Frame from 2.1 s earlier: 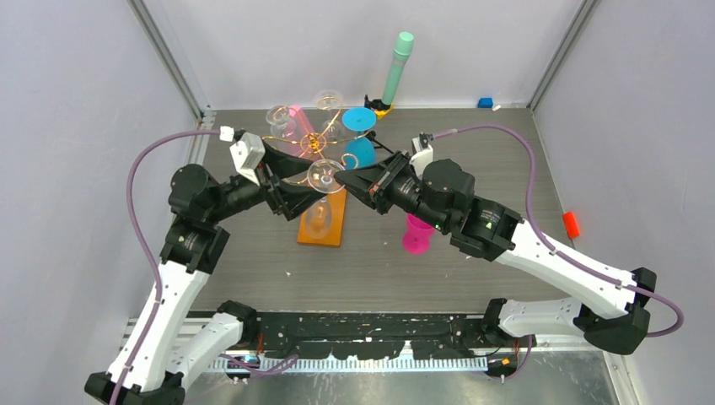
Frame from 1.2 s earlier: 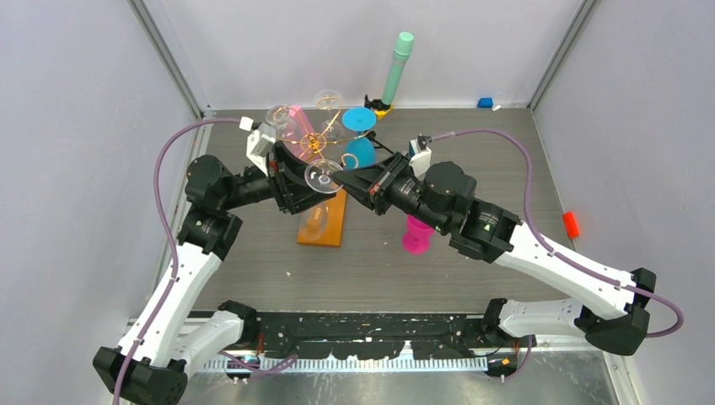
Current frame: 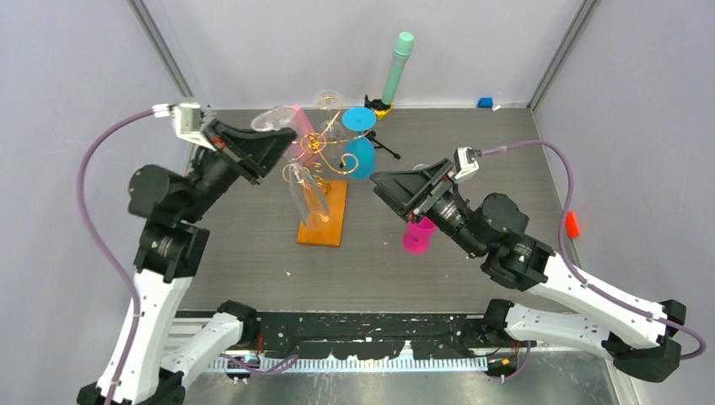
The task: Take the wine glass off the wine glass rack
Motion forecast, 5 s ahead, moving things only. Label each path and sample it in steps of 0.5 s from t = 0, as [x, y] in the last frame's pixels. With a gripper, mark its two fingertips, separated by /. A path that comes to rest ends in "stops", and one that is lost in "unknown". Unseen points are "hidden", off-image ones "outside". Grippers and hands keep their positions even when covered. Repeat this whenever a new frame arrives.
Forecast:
clear champagne flute: [298, 176] [288, 167] [284, 165] [279, 165] [279, 165] [278, 164] [280, 161] [295, 137] [390, 123] [496, 136] [517, 147]
robot's left gripper: [292, 129]/[293, 130] [261, 116]/[261, 115] [250, 119]/[250, 119] [241, 120]/[241, 120] [243, 125]/[243, 125] [241, 128]/[241, 127] [238, 132]/[236, 126] [240, 140]/[237, 132] [248, 156]/[264, 151] [237, 165]/[260, 159] [240, 171]/[264, 164]
robot's right gripper: [373, 174]/[375, 186] [339, 193]/[339, 196] [333, 195]/[331, 196] [325, 197]/[325, 197] [317, 193]/[317, 192] [313, 185]/[313, 185] [312, 178]/[312, 178] [320, 164]/[320, 164] [414, 129]/[415, 129] [503, 154]/[505, 155] [506, 151]/[508, 151]

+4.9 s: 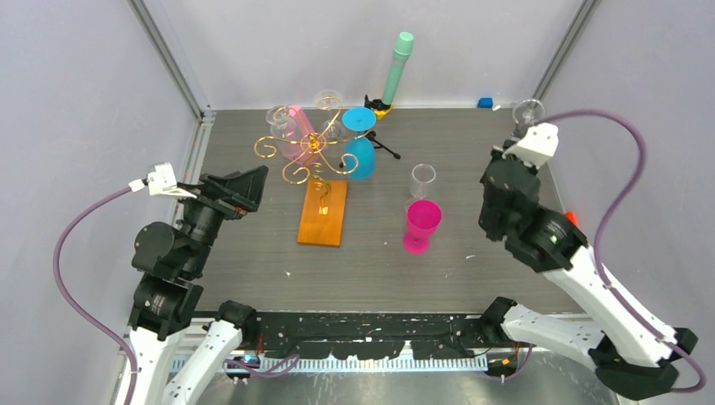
clear champagne flute: [521, 144] [495, 164] [464, 187] [460, 191] stops
robot's left gripper: [240, 171]/[265, 164] [237, 175]/[262, 167] [232, 179]/[259, 171] [225, 180]/[255, 174] [230, 172]/[263, 166] [233, 141]/[270, 136] [235, 117]/[263, 106] [253, 116]/[260, 103] [263, 111]/[266, 99] [273, 116]/[275, 110] [272, 116]/[273, 113]
robot's right gripper: [506, 152]/[508, 152] [485, 171]/[487, 171] [465, 191]/[466, 192] [461, 190]/[462, 190] [452, 178]/[465, 181] [447, 153]/[467, 158] [443, 162]/[461, 168] [441, 166]/[458, 172] [440, 171]/[456, 177] stops

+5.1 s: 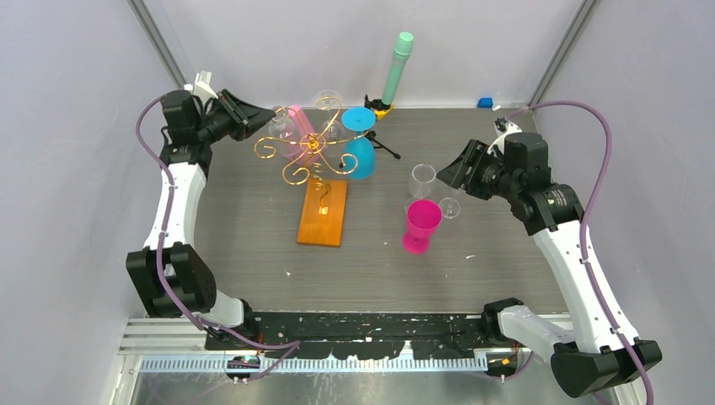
clear short-stemmed wine glass: [281, 123] [278, 123] [278, 121] [280, 118] [283, 116] [287, 119] [286, 125] [278, 125] [249, 133] [239, 117] [281, 86]
robot's left gripper: [271, 116]/[272, 113] [270, 114]/[271, 112] [271, 108]/[271, 106] [271, 106]/[271, 104] [274, 102]/[274, 101] [282, 102]/[282, 101] [281, 113]/[281, 112] [273, 117]/[274, 115] [250, 120]/[251, 119] [237, 99]/[239, 98] [268, 70]/[268, 69]
robot's right gripper: [441, 175]/[457, 181] [442, 175]/[459, 182] [442, 175]/[458, 182] [443, 176]/[459, 182] [443, 176]/[459, 182] [443, 176]/[459, 183] [443, 176]/[460, 182] [443, 176]/[460, 183] [443, 175]/[462, 183] [442, 173]/[461, 182] [427, 155]/[442, 166]

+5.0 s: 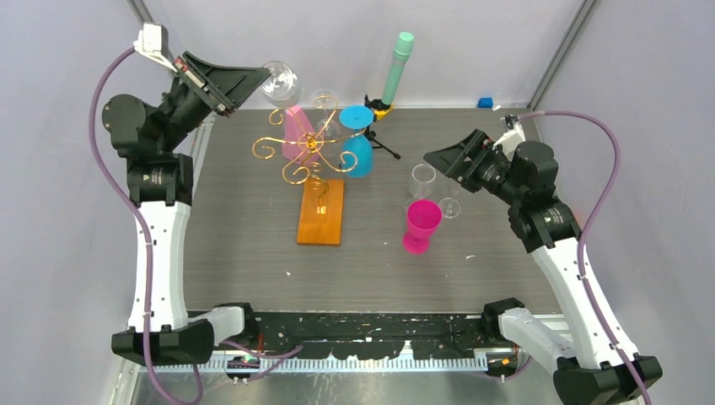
clear short-stemmed wine glass: [280, 86] [335, 107] [351, 119] [350, 119] [349, 119] [355, 118] [425, 136] [488, 185] [477, 205] [466, 224] [457, 239]
robot's left gripper: [267, 70]/[267, 69] [317, 87]/[316, 86] [327, 98]/[326, 97] [323, 96]/[321, 95] [315, 95]/[313, 93] [323, 102]/[292, 84] [310, 112]/[305, 111] [244, 119]/[268, 131] [250, 128]/[277, 134] [254, 130]/[281, 137] [263, 131]/[290, 136]
robot's right gripper: [428, 155]/[443, 166] [398, 142]/[397, 144] [375, 142]/[371, 141] [372, 139]/[361, 132] [362, 136]/[360, 135] [364, 135]/[363, 134] [451, 112]/[452, 112] [474, 200]/[477, 200] [453, 237]/[455, 237] [450, 241]/[452, 241] [447, 240]/[452, 241]

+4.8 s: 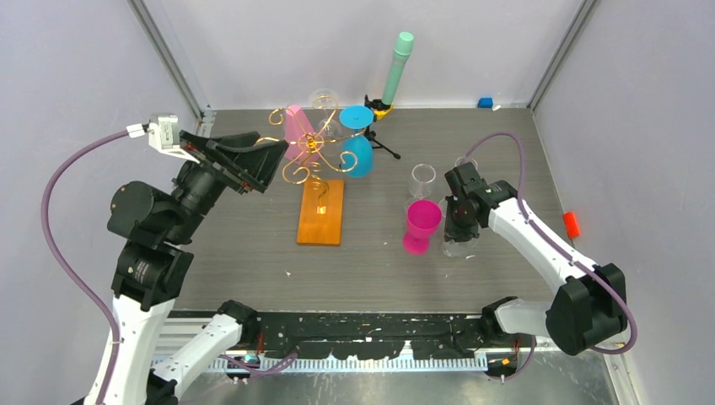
clear long-stemmed wine glass: [327, 119] [327, 119] [327, 119] [327, 119] [327, 119] [327, 119] [322, 117] [319, 115] [326, 109] [327, 115] [314, 111]
robot's left gripper: [260, 132]/[287, 138] [273, 129]/[301, 132] [304, 110]/[328, 106] [310, 108]/[333, 101] [304, 98]/[322, 90] [313, 99]/[325, 91] [312, 94]/[313, 93] [315, 87]/[315, 87] [319, 79]/[319, 79] [324, 89]/[324, 88] [303, 86]/[303, 85]
robot's right gripper: [448, 240]/[451, 240] [443, 230]/[455, 232] [455, 204]/[468, 207] [458, 209]/[471, 213] [460, 212]/[469, 214] [460, 213]/[469, 215] [460, 213]/[469, 215] [460, 214]/[468, 216] [459, 213]/[468, 216] [453, 211]/[471, 216] [452, 210]/[471, 216]

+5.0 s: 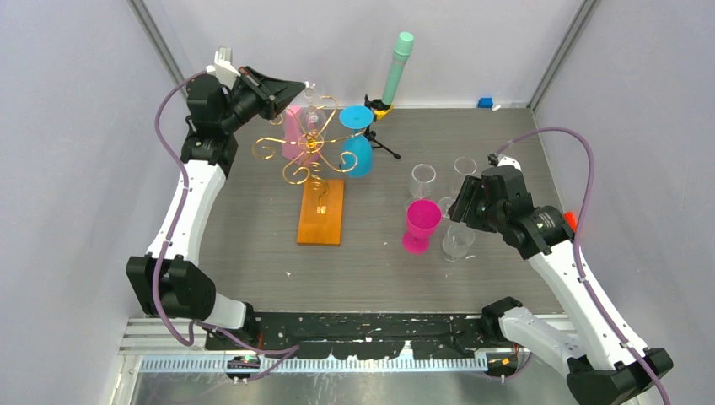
clear long-stemmed wine glass: [313, 111] [304, 96] [298, 82] [328, 88] [388, 123] [411, 159] [417, 175] [426, 175] [451, 162] [479, 142] [469, 131]
robot's left gripper: [302, 85]/[302, 85] [293, 69]/[294, 69] [287, 56]/[288, 56] [319, 65]/[319, 65] [373, 98]/[373, 98] [398, 130]/[398, 129] [406, 141]/[406, 140] [406, 138]/[405, 137] [406, 138]/[403, 127] [409, 145]/[408, 131] [428, 152]/[426, 139]
robot's right gripper: [452, 210]/[471, 216] [453, 210]/[473, 216] [451, 208]/[471, 214] [440, 182]/[458, 185] [440, 152]/[454, 143] [421, 163]/[433, 141] [405, 170]/[410, 153] [406, 165]/[406, 164] [418, 146]/[419, 145] [494, 109]/[495, 109] [487, 106]/[487, 106]

